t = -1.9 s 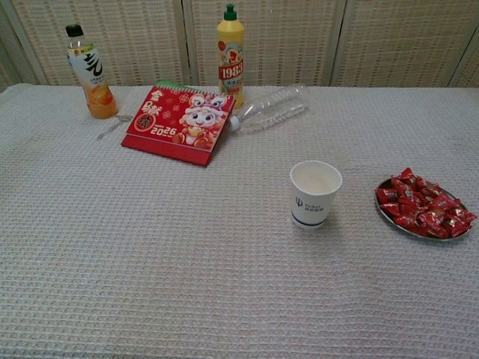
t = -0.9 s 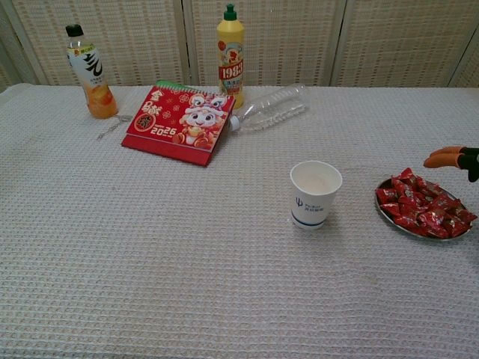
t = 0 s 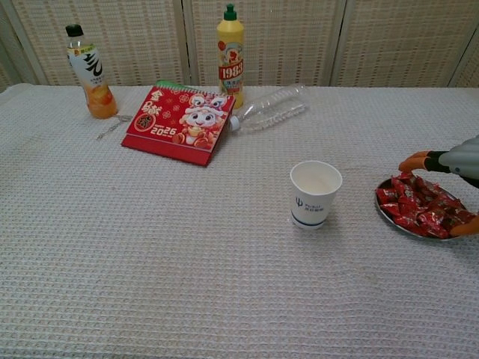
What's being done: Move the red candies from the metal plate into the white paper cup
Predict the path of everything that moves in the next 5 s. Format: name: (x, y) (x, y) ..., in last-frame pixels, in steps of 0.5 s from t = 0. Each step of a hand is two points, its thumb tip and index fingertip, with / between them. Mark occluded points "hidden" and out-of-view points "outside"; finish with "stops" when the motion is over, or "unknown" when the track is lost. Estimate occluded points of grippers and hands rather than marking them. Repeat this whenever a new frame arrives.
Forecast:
red wrapped candy: (442, 204) (442, 204) (442, 205) (439, 204) (439, 203) (441, 205) (439, 206) (435, 206) (430, 204) (417, 178) (352, 159)
red wrapped candy: (391, 209) (391, 209) (392, 210) (398, 216) (400, 218) (400, 218) (398, 217) (396, 216) (394, 215) stops
red wrapped candy: (432, 219) (431, 219) (433, 222) (426, 217) (431, 218) (438, 221) (446, 225) (446, 226) (446, 226) (448, 221) (448, 221)
red wrapped candy: (438, 230) (435, 230) (436, 232) (431, 227) (437, 230) (446, 235) (456, 238) (464, 241) (468, 242) stops
five-fingered robot hand: (451, 233)/(400, 168) (445, 236)/(394, 174) (447, 238)/(400, 182) (436, 229)/(398, 187) (442, 227)/(411, 195) (447, 224)/(428, 201) (446, 215)/(433, 205) (437, 210)/(430, 205) (433, 206)/(427, 200) (414, 178)/(411, 178) (348, 157)/(346, 159)

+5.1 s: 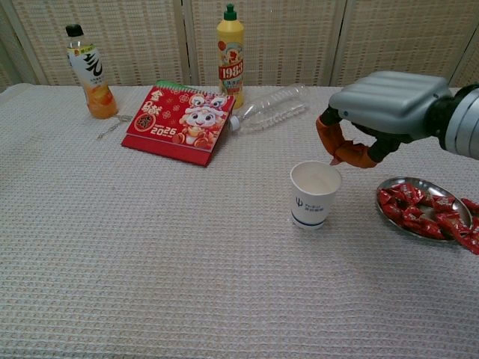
red wrapped candy: (339, 155) (335, 174) (352, 215) (340, 218) (340, 218) (340, 218) (340, 218) (341, 218) (350, 207) (348, 176) (317, 165)
five-fingered robot hand: (335, 153)/(333, 155) (327, 165)/(319, 161) (326, 166)/(287, 136) (347, 159)/(303, 115) (400, 188)/(359, 155) (388, 209)/(361, 191) (362, 217)/(337, 199) (349, 223)/(330, 206) (355, 212)/(347, 203) (352, 183)/(345, 173) (325, 172)/(312, 154)

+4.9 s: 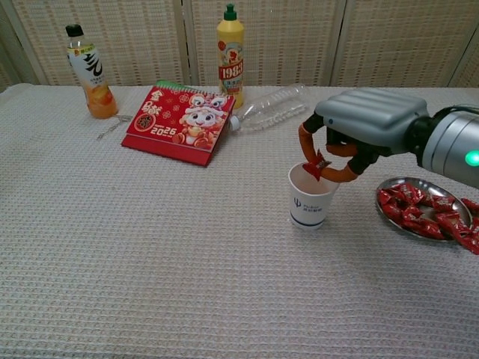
round metal plate: (424, 209) (424, 209) (424, 209) (424, 209) (423, 209) (423, 208) (423, 206) (421, 203) (422, 199) stops
red wrapped candy: (392, 212) (392, 212) (392, 212) (392, 212) (391, 212) (400, 216) (405, 217) (429, 223) (436, 223) (435, 221) (426, 213)
red wrapped candy: (412, 215) (412, 215) (412, 215) (412, 215) (411, 214) (419, 214) (427, 213) (432, 210) (441, 210) (442, 208) (434, 201)
red wrapped candy: (448, 221) (448, 221) (448, 221) (448, 221) (448, 221) (450, 222) (452, 224) (458, 224) (467, 226) stops
five-fingered robot hand: (320, 172)/(313, 162) (346, 170)/(307, 126) (427, 236)/(365, 177) (440, 240)/(377, 182) (427, 242)/(369, 185) (431, 239)/(382, 198) (436, 240)/(395, 203) (432, 236)/(416, 216) (436, 233)/(427, 218) (435, 229)/(428, 216) (420, 222)/(418, 208)

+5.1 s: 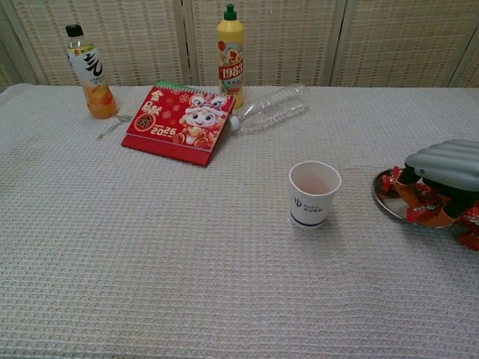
red wrapped candy: (424, 212) (373, 173) (333, 166) (321, 168) (323, 168) (323, 168) (330, 166) (334, 171) hidden hidden hidden
red wrapped candy: (432, 200) (382, 160) (342, 155) (330, 156) (332, 157) (325, 167) (317, 189) stops
five-fingered robot hand: (417, 220)/(415, 206) (370, 184)/(367, 168) (324, 177)/(328, 163) (314, 178)/(315, 164) (316, 178)/(317, 164) (317, 178)/(311, 162) (321, 176)/(306, 155) (328, 179)/(298, 140) (329, 182)/(284, 126) (362, 164)/(320, 101) (438, 175)/(396, 130)

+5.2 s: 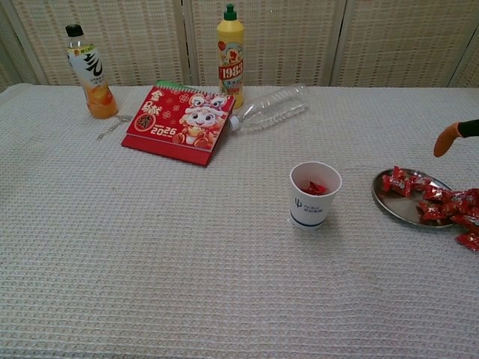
red wrapped candy: (466, 222) (466, 222) (466, 221) (466, 221) (469, 218) (424, 161) (337, 153) (320, 161) hidden hidden hidden
five-fingered robot hand: (478, 187)/(437, 156) (478, 218)/(467, 194) (478, 232)/(466, 214) (478, 233)/(461, 216) (478, 230)/(460, 216) (424, 168)/(413, 162) (338, 158)/(328, 155) (345, 170)/(327, 156) (407, 187)/(377, 158) (468, 215)/(442, 200) outside

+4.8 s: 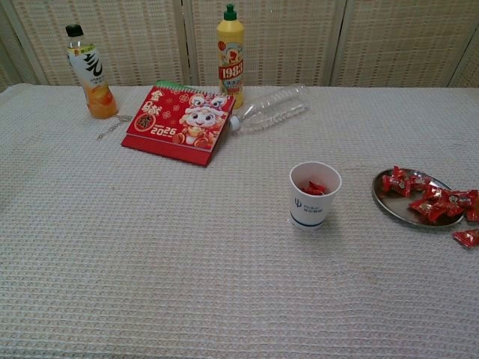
red wrapped candy: (469, 238) (469, 238) (467, 239) (466, 241) (454, 230) (391, 179) (325, 164) (310, 182) (310, 187) stops
five-fingered robot hand: outside (478, 251)/(469, 228) (478, 250)/(468, 233) (478, 249)/(467, 236) (465, 237)/(455, 225) (396, 186)/(389, 173) (329, 171)/(322, 159) (325, 172)/(300, 144) (406, 169)/(377, 142) outside outside

